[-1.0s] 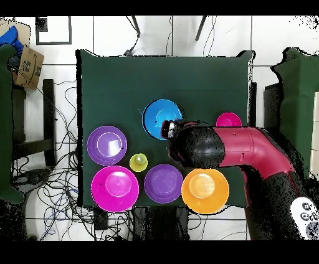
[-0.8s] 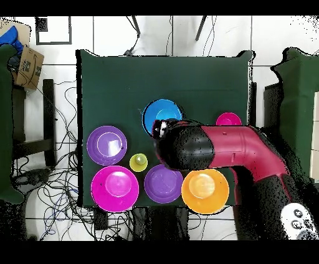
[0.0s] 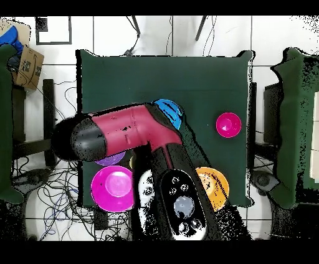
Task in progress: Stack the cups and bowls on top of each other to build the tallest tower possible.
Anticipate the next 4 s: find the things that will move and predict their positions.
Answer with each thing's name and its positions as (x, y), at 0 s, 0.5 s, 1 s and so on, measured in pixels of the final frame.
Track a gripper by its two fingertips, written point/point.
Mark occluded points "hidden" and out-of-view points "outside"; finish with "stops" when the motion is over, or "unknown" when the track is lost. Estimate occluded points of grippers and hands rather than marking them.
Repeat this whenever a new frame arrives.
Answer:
gripper: (104, 117)/(116, 119) (92, 109)/(104, 112) (105, 101)/(116, 104) (119, 100)/(129, 104) (121, 107)/(131, 110) (116, 111)/(126, 114) (110, 112)/(120, 115) (105, 115)/(114, 118) (97, 120)/(106, 124)

